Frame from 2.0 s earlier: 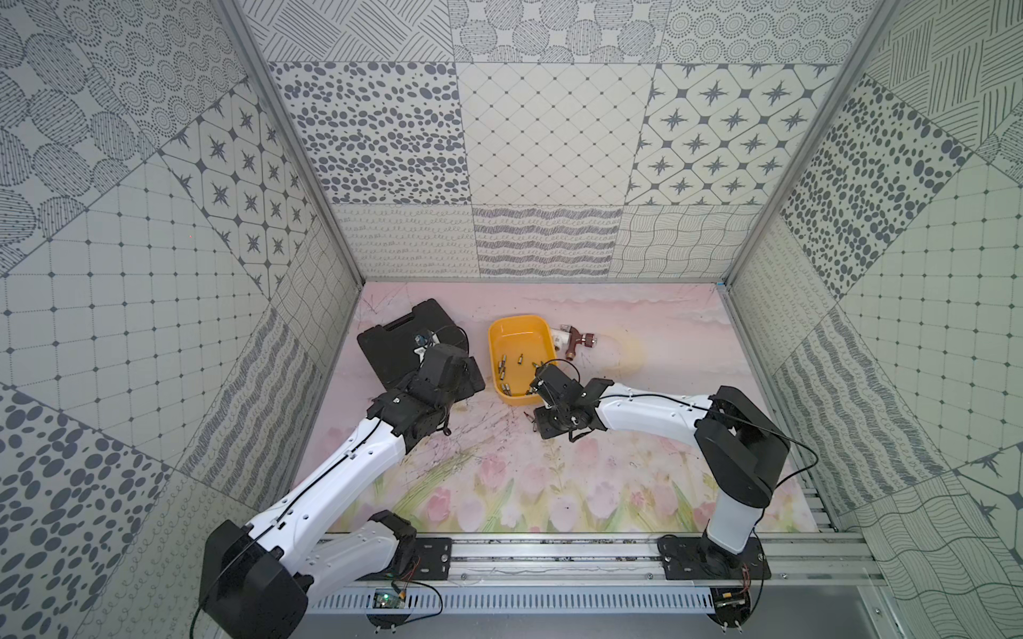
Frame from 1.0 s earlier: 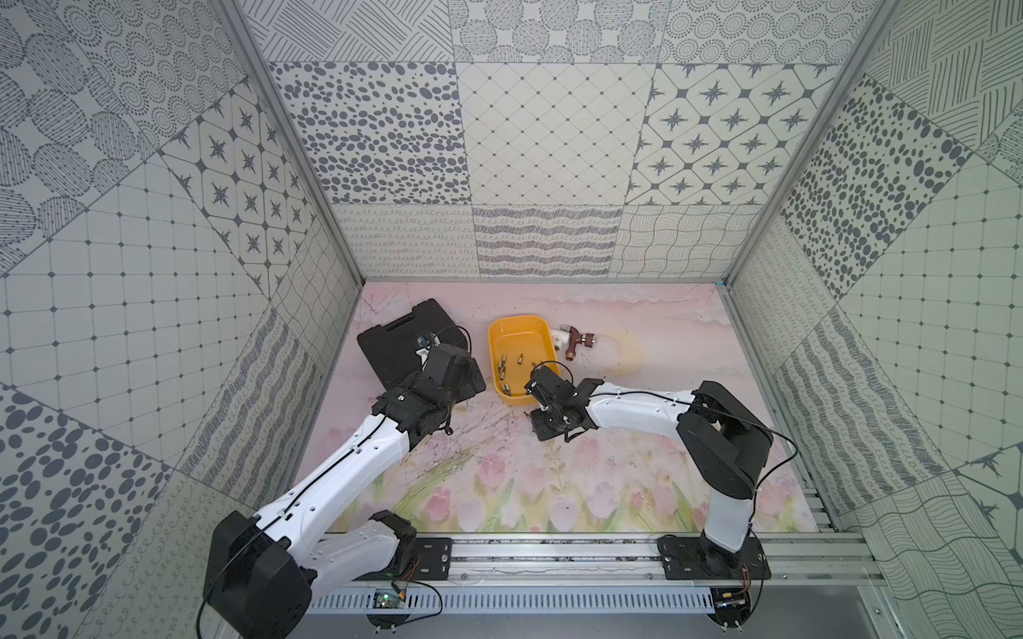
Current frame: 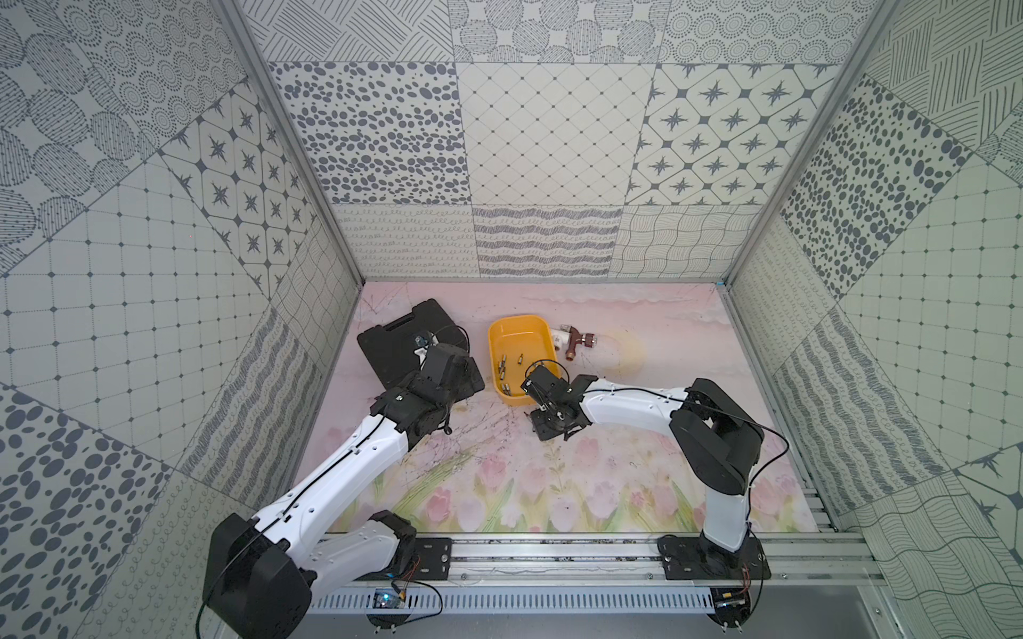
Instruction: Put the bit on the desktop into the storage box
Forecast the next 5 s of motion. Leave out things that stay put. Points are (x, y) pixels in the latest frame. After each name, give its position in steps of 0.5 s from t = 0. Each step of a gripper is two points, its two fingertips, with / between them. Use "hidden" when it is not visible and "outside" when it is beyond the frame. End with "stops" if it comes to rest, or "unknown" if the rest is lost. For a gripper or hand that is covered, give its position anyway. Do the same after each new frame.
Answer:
left gripper: (454, 366)/(478, 382) (452, 366)/(476, 382) (451, 366)/(475, 382) (454, 366)/(478, 382) (456, 367)/(480, 383) (459, 368)/(483, 384) (461, 368)/(485, 384) (467, 372)/(489, 389) (492, 386)/(506, 407) (526, 406)/(530, 428) (535, 415)/(535, 435)
right gripper: (540, 428)/(539, 422) (540, 428)/(539, 422) (550, 419)/(548, 412) (541, 397)/(540, 390) (533, 375)/(532, 369) (526, 358)/(526, 351) (527, 360)/(527, 350) (532, 363)/(532, 350) (557, 371)/(556, 349) (593, 379)/(593, 352) (619, 391)/(623, 364)

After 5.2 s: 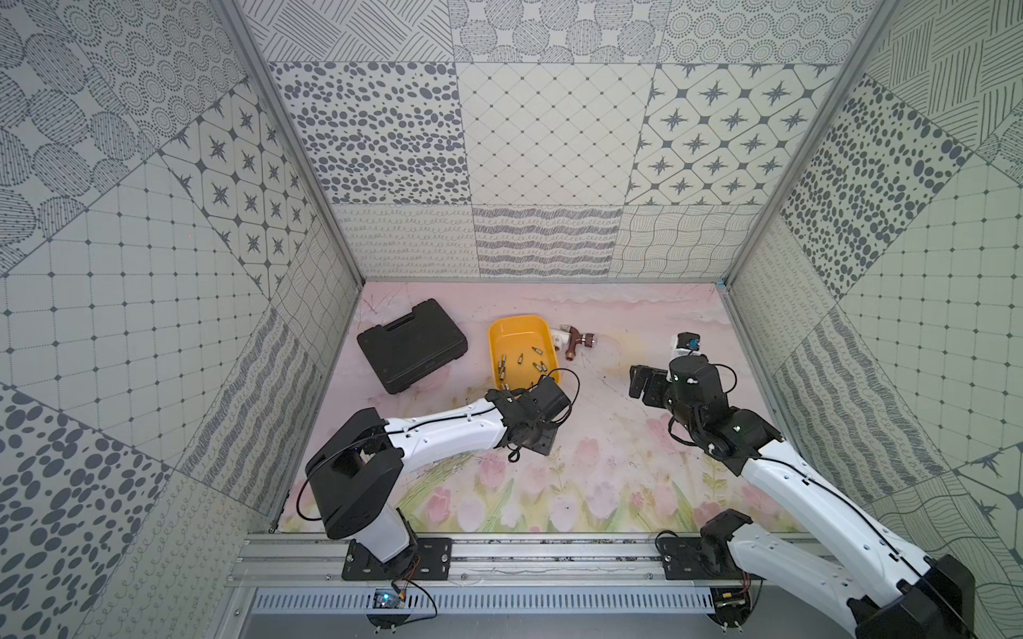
left gripper: (539, 419)/(537, 438) (537, 420)/(534, 433) (535, 422)/(534, 431) (535, 422)/(534, 428) (536, 420)/(535, 427) (539, 413)/(537, 419) (540, 389)/(539, 395) (525, 357)/(527, 364) (513, 343)/(516, 348) stops

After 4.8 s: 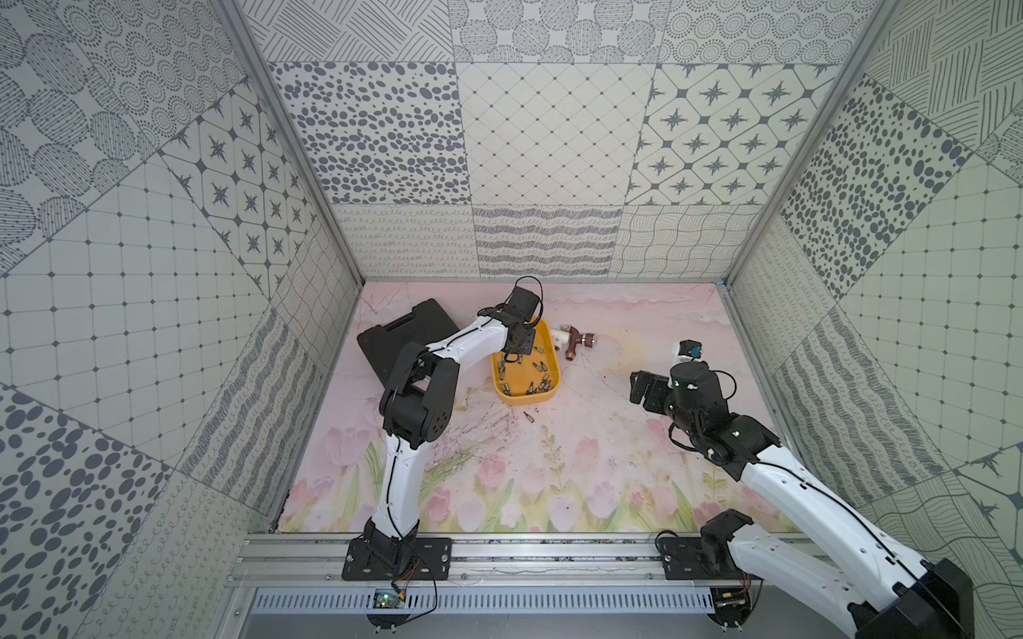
left gripper: (510, 339)/(516, 347) (508, 336)/(516, 346) (502, 340)/(512, 353) (493, 349)/(503, 368) (485, 354)/(494, 376) (480, 355)/(490, 377) stops
right gripper: (630, 401)/(635, 374) (622, 409)/(618, 379) (599, 419)/(590, 392) (563, 432)/(552, 410) (541, 435)/(530, 419) (534, 430)/(525, 418) (531, 424)/(525, 415) (531, 422)/(526, 415) (533, 425)/(528, 419) (535, 421)/(531, 415) (535, 397)/(530, 390)

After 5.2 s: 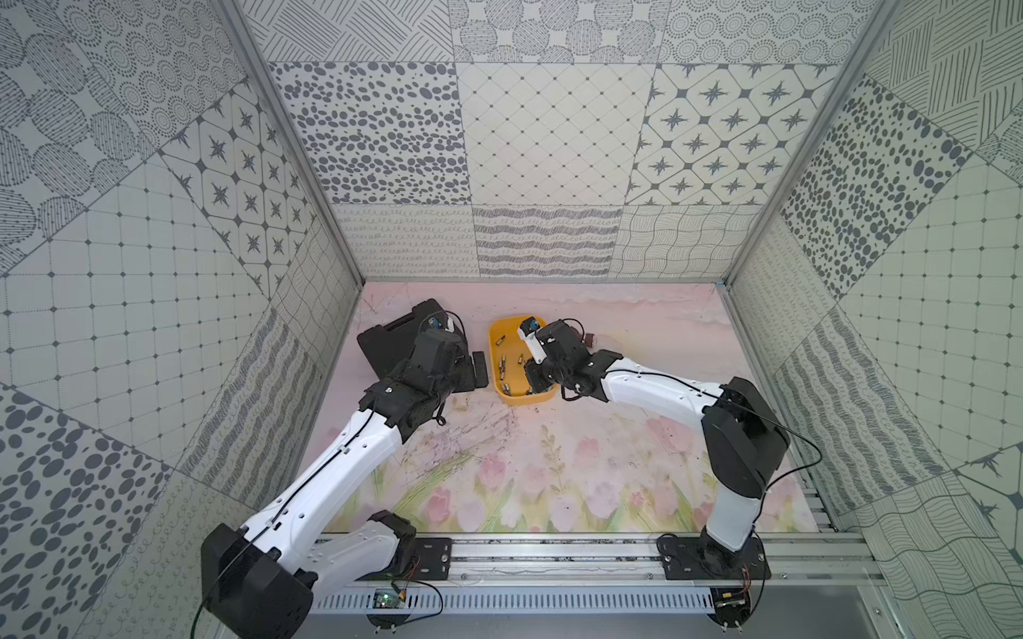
left gripper: (475, 359)/(484, 383) (475, 361)/(484, 385) (475, 361)/(484, 385) (468, 363)/(481, 386) (459, 366)/(477, 387) (441, 371)/(465, 387) (434, 376)/(459, 388) (432, 380)/(458, 391) stops
right gripper: (534, 380)/(529, 374) (524, 360)/(521, 354) (523, 355)/(518, 347) (532, 355)/(525, 340) (546, 356)/(536, 333) (601, 372)/(593, 340) (649, 392)/(649, 358) (669, 406)/(675, 376) (668, 406)/(673, 377) (664, 401)/(665, 371) (656, 400)/(653, 371)

